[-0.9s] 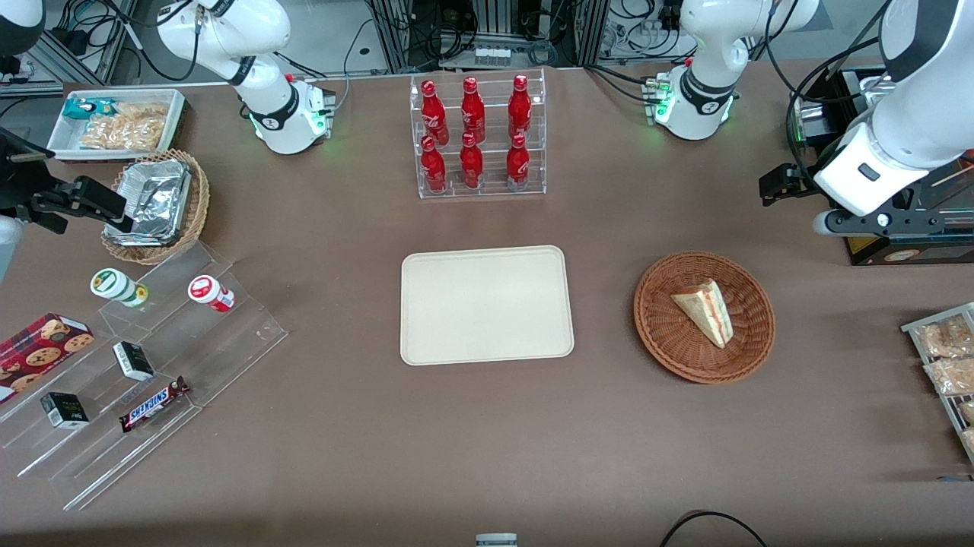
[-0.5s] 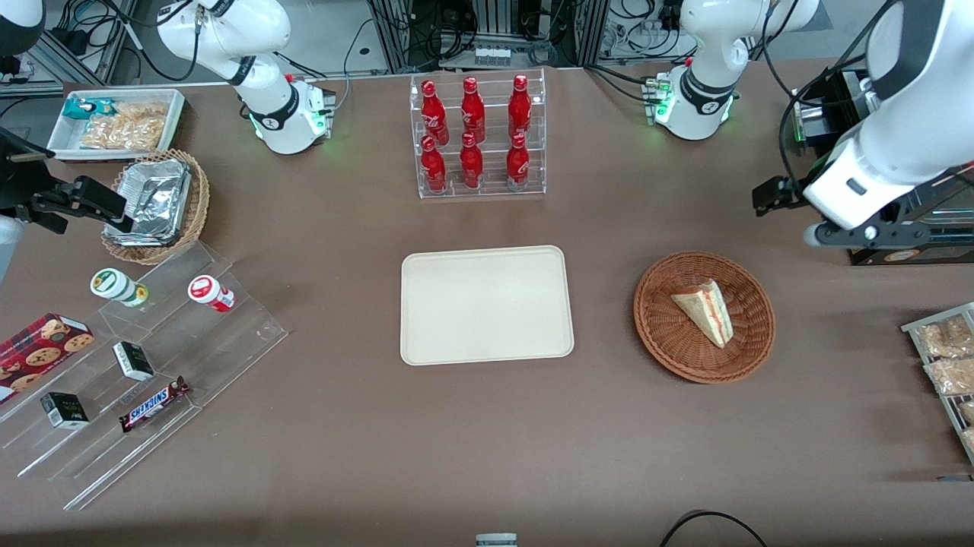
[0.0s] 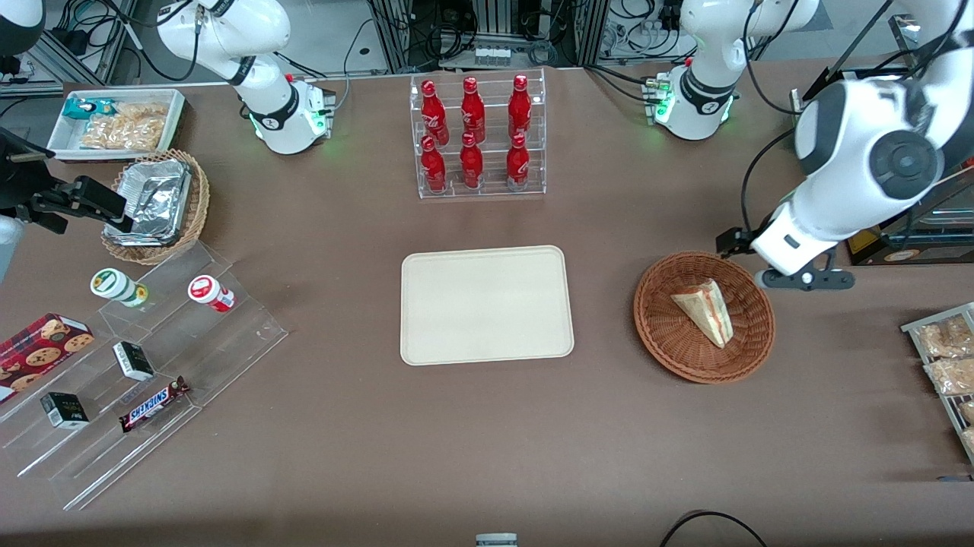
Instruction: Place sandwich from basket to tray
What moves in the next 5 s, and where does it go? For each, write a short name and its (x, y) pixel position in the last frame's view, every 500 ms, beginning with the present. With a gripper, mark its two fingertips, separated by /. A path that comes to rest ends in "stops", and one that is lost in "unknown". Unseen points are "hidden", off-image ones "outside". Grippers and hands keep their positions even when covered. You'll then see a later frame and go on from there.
wedge sandwich: (705, 311) (705, 311) (705, 311) (705, 311) (705, 311) (707, 313) (686, 312) (612, 310) (546, 311) (507, 307) (494, 307)
gripper: (728, 253)/(780, 254) (711, 272)/(757, 266) (705, 292)/(742, 272) (697, 307)/(725, 279) (695, 304)/(715, 283) (704, 298)/(709, 293) (691, 290)/(697, 287) (608, 284)/(615, 282) (540, 288)/(546, 287) (502, 284)/(509, 283) (489, 285)/(495, 284)

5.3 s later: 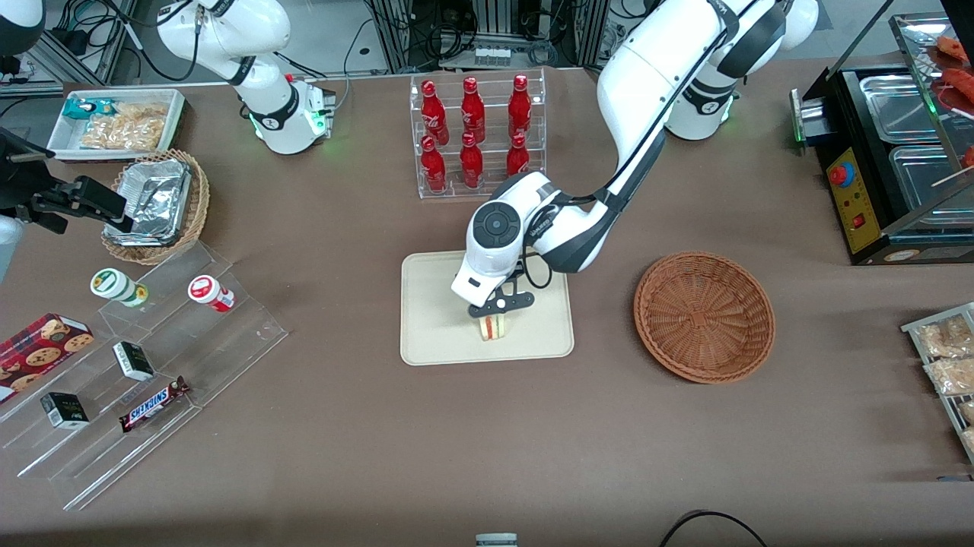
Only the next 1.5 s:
gripper: (484, 287)/(498, 283) (468, 284)/(510, 274) (539, 287)/(584, 276) (626, 290)/(674, 279)

